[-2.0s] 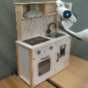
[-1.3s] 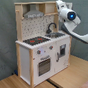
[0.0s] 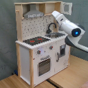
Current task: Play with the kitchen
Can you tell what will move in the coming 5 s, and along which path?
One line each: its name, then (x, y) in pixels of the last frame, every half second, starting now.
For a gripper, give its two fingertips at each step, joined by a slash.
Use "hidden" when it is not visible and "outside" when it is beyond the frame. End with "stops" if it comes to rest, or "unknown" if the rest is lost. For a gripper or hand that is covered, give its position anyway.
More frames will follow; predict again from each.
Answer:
gripper: (53, 15)/(57, 21) (50, 19)/(54, 24) (47, 24)/(52, 27) (47, 31)/(52, 33) (49, 39)/(54, 39) (50, 47)/(55, 45) (51, 54)/(56, 51) (51, 53)/(56, 51) (48, 52)/(53, 50) (44, 52)/(49, 50) (40, 53)/(46, 50)

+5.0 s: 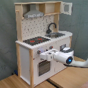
gripper: (40, 53)/(46, 50) (37, 53)/(42, 51) (35, 54)/(40, 52) (38, 52)/(38, 52) stops

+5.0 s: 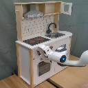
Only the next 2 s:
gripper: (38, 52)/(38, 53) (37, 49)/(39, 56) (37, 49)/(40, 55) (40, 51)/(43, 56) (42, 51)/(45, 56)

